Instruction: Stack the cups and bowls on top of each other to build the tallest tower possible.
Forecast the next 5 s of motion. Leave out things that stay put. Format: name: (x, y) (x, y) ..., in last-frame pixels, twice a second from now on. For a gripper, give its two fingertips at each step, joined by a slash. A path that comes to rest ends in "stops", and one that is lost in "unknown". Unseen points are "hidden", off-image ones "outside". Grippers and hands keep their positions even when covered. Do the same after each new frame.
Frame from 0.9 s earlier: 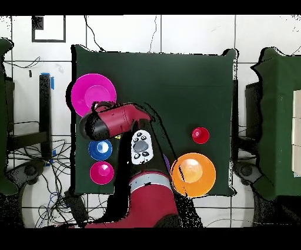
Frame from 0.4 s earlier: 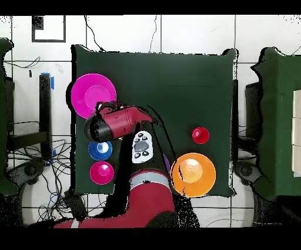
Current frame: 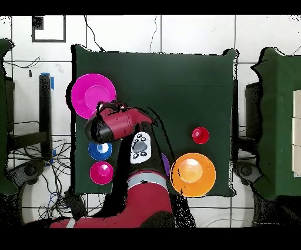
large magenta bowl: (94, 96) (94, 96) (94, 96) (94, 96) (94, 97) (96, 88) (96, 79) (96, 81) (100, 86) (109, 83) (127, 77)
gripper: (117, 100)/(117, 100) (116, 101)/(117, 101) (111, 101)/(120, 103) (112, 102)/(121, 104) (111, 100)/(120, 101) (112, 95)/(118, 96) (111, 89)/(112, 89) (112, 87)/(112, 87) (117, 91)/(117, 91) (127, 86)/(127, 87) (151, 81)/(151, 81)

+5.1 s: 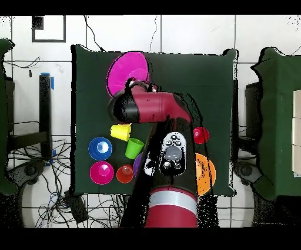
large magenta bowl: (129, 76) (142, 80) (140, 83) (145, 89) (156, 97) (159, 101) (158, 99) (163, 96) (173, 91) (182, 82) (189, 79)
gripper: (154, 81)/(154, 81) (160, 81)/(160, 81) (158, 81)/(158, 81) (165, 87)/(165, 87) (176, 93)/(176, 93) (177, 94)/(177, 94) (174, 90)/(174, 90) (180, 87)/(180, 87) (192, 81)/(192, 81) (201, 72)/(201, 72) (202, 66)/(202, 66)

